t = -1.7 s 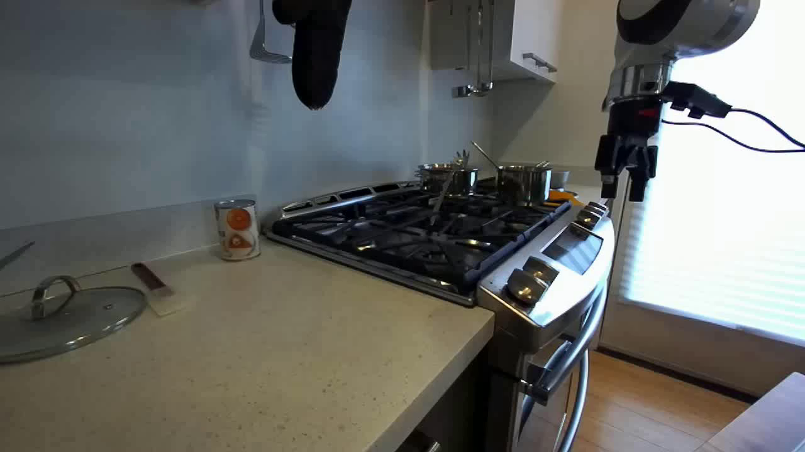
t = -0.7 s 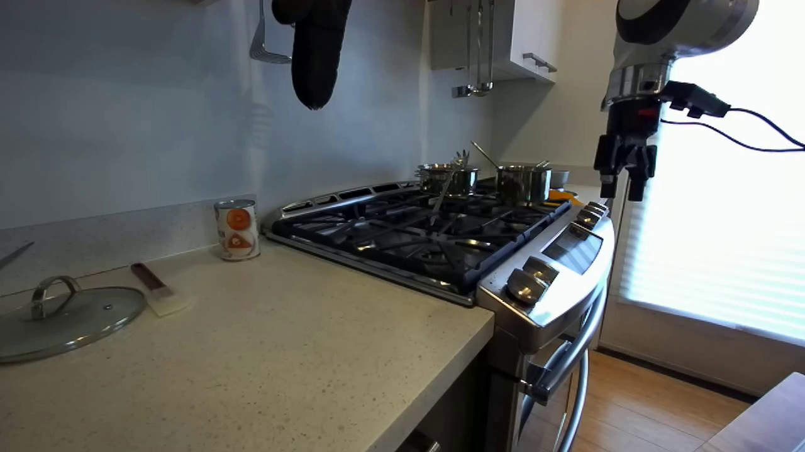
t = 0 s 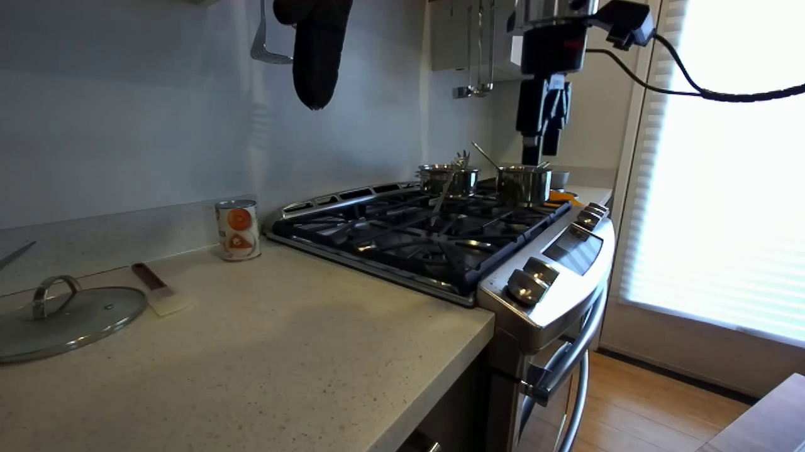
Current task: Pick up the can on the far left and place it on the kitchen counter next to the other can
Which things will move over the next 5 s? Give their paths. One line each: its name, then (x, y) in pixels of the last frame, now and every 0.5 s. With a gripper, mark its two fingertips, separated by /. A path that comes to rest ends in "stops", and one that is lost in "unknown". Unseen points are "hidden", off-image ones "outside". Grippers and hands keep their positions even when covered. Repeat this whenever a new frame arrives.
gripper: (547, 155)/(530, 165) (461, 100)/(458, 120) (359, 82)/(355, 100) (353, 82)/(348, 99) (270, 150)/(270, 179) (74, 204)/(71, 273) outside outside outside outside outside

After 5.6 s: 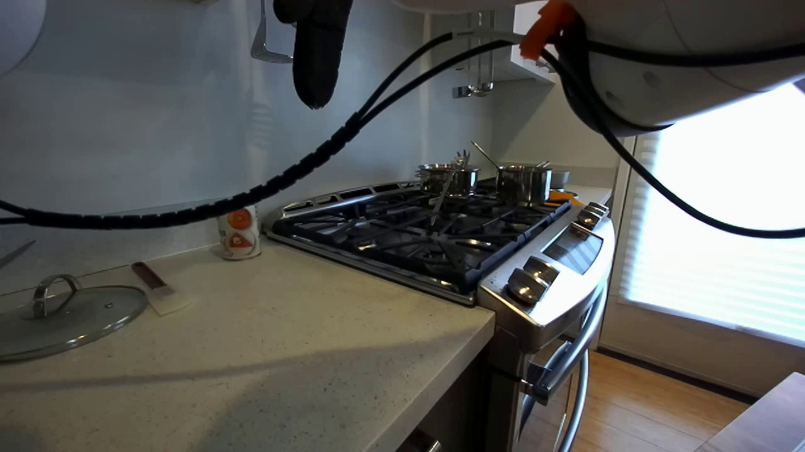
red and white can with nutrition label: hidden hidden hidden hidden hidden (10, 412) (40, 386) (96, 336) (167, 275) (261, 196) (282, 184)
gripper: outside outside outside outside outside outside (118, 341)/outside (136, 334)/outside (220, 205)/(133, 210) (296, 168)/(243, 162) (323, 168)/(278, 167)

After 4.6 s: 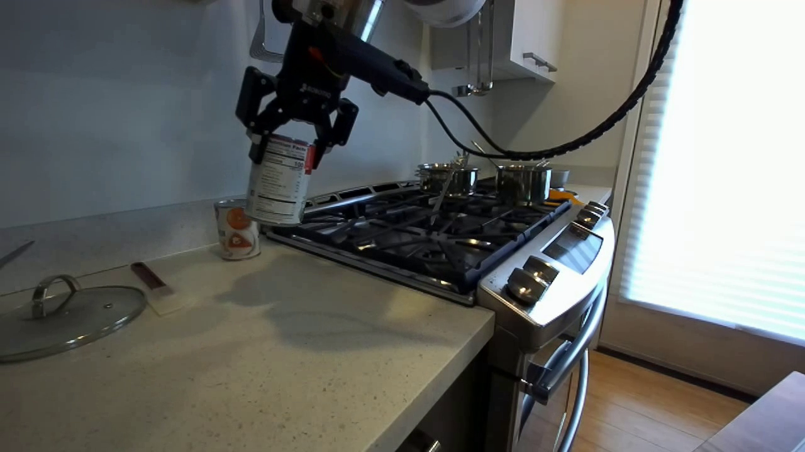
red and white can with nutrition label: (279, 181) (283, 184) (287, 188) (295, 196) (292, 208) (279, 220) (270, 230) (264, 236) stops
gripper: (308, 168)/(258, 163) (319, 168)/(274, 168) (313, 176)/(267, 178) (318, 183)/(274, 186) (317, 194)/(277, 199) (297, 206)/(258, 214) (287, 213)/(249, 223) (282, 221)/(246, 231) (280, 221)/(245, 232) (285, 214)/(243, 226) (305, 228)/(262, 239)

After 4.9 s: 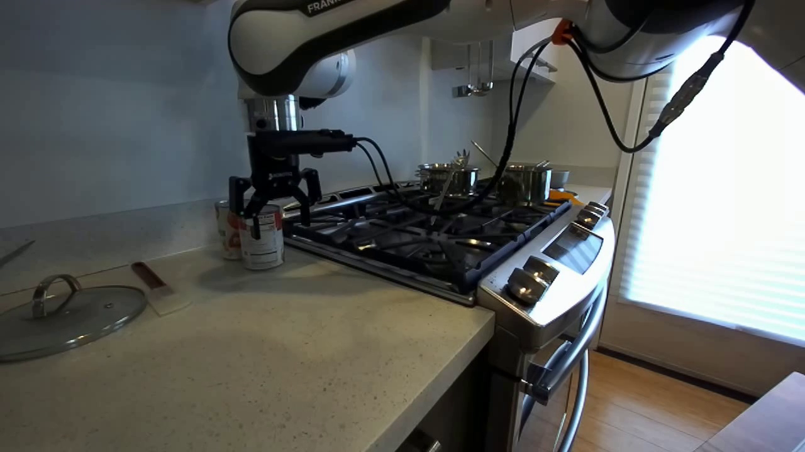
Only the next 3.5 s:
gripper: (305, 226)/(260, 238) (299, 232)/(276, 238) (279, 232)/(279, 232) (271, 229)/(271, 229) (277, 239)/(277, 240) (289, 243)/(289, 243) (327, 234)/(309, 239) (365, 221)/(326, 230)

